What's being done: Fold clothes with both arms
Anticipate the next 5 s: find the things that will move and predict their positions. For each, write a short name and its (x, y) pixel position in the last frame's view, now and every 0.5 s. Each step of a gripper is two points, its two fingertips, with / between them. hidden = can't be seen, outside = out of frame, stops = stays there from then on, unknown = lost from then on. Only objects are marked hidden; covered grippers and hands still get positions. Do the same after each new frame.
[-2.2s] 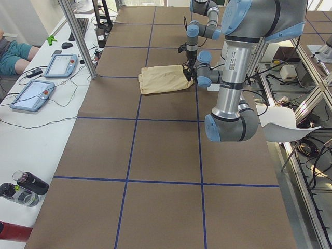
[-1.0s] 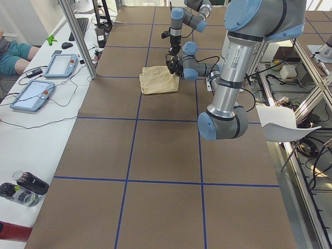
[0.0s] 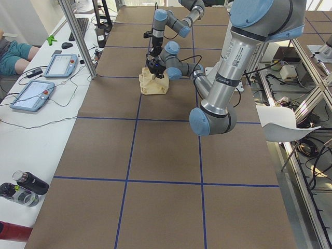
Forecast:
robot's left gripper: (154, 76)/(154, 76) (152, 79)/(152, 78) (152, 80)/(151, 80) (151, 81)/(151, 80) (151, 80)/(151, 79) (150, 84)/(146, 74) (147, 86)/(143, 75) (146, 92)/(142, 81) (145, 93)/(142, 82) stops
robot's right gripper: (155, 62)/(155, 62) (151, 65)/(151, 65) (149, 66)/(149, 65) (147, 66)/(147, 66) (144, 67)/(147, 66) (139, 62)/(147, 60) (147, 66)/(153, 63) (158, 73)/(161, 67) (160, 76)/(160, 69) (155, 80)/(156, 73) (147, 82)/(148, 75)

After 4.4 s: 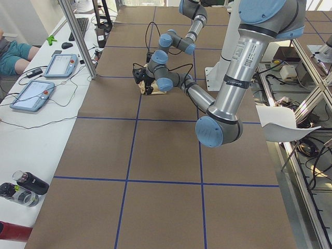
robot's left gripper: (145, 94)/(141, 82) (145, 95)/(141, 84) (145, 96)/(141, 84) (143, 96)/(139, 85) (140, 98)/(136, 86) (139, 99)/(136, 87) (139, 99)/(135, 87) (138, 99)/(135, 87) (137, 101)/(134, 89) (133, 111)/(132, 98) (125, 115)/(124, 102)
robot's right gripper: (156, 80)/(157, 73) (148, 81)/(149, 74) (140, 80)/(141, 73) (133, 76)/(135, 69) (136, 78)/(137, 70) (143, 83)/(143, 75) (141, 86)/(141, 78) (140, 87)/(139, 79) (136, 78)/(136, 70) (136, 61)/(137, 53) (137, 46)/(139, 40)

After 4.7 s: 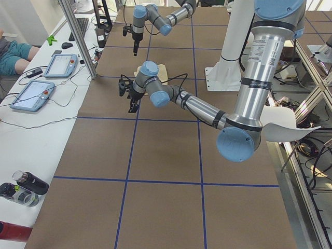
robot's left gripper: (129, 112)/(128, 99) (124, 117)/(123, 104) (121, 126)/(122, 113) (115, 145)/(123, 133) (126, 166)/(135, 151) (130, 181)/(138, 164) (132, 181)/(138, 163) (139, 186)/(144, 168) stops
robot's right gripper: (136, 55)/(137, 48) (137, 43)/(139, 37) (138, 31)/(139, 25) (145, 20)/(144, 14) (154, 16)/(154, 12) (158, 14)/(159, 11) (160, 9)/(161, 6) (164, 5)/(164, 1) stops

